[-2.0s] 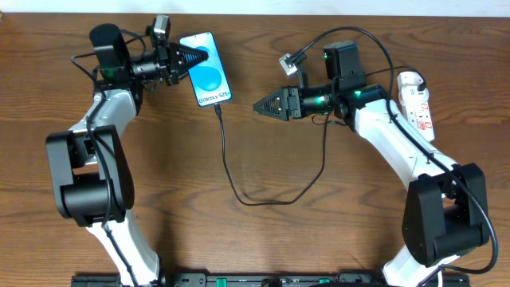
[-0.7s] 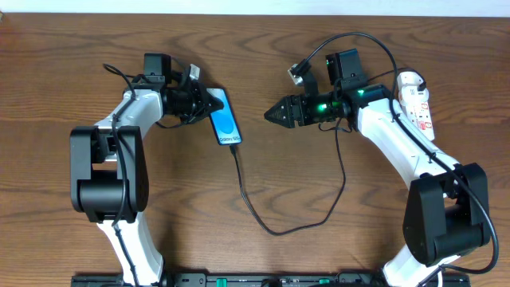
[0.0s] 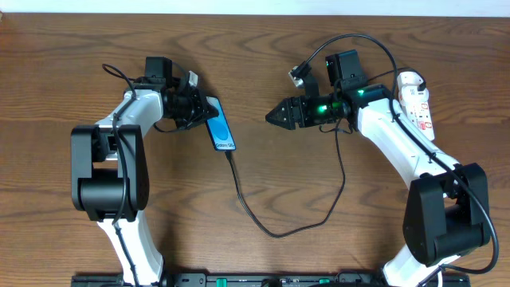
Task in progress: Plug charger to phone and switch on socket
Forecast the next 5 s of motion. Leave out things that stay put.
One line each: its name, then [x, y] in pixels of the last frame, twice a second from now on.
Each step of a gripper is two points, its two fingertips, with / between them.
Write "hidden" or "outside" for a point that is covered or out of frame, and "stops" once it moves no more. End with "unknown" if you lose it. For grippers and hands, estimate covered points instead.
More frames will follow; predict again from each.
robot's left gripper: [215, 114]/[216, 114] [210, 117]/[218, 112] [208, 118]/[217, 113] [197, 111]/[208, 104] [166, 64]/[194, 55] stops
robot's right gripper: [268, 119]/[283, 117] [268, 119]/[283, 117] [268, 120]/[283, 118] [275, 127]/[290, 126] [311, 106]/[314, 106] [379, 91]/[379, 91] [428, 89]/[428, 89] [438, 87]/[438, 87] [441, 105]/[441, 105] [438, 105]/[438, 105] [428, 105]/[428, 105]

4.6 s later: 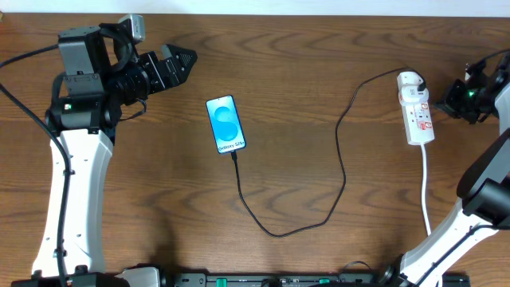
robot's right gripper: [437, 104]/[437, 104] [428, 105]/[428, 105] [429, 104]/[429, 104] [428, 103]/[428, 103] [427, 104]/[427, 104] [425, 105]/[425, 105] [424, 106]/[424, 106] [423, 107]/[423, 107] [424, 106]/[424, 106] [423, 106]/[423, 106] [432, 97]/[432, 97]

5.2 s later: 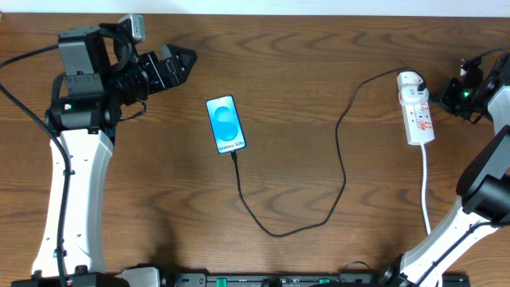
robot's right gripper: [433, 97]/[433, 97] [453, 79]/[453, 79] [395, 65]/[396, 65] [314, 82]/[352, 66] [318, 79]/[358, 63] [323, 83]/[364, 68] [343, 72]/[389, 58] [382, 132]/[432, 127] [365, 167]/[409, 161] stops

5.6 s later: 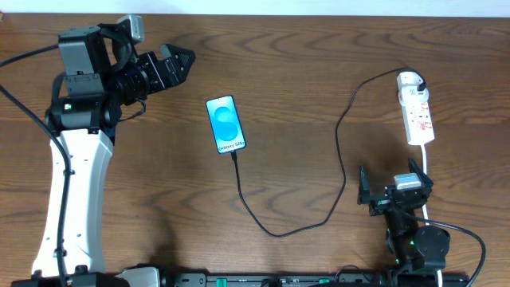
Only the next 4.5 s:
robot's left gripper: [163, 64]/[192, 55] [157, 73]/[193, 74] [151, 103]/[192, 116] [152, 135]/[193, 149] [146, 154]/[187, 163] [140, 160]/[181, 166] stops

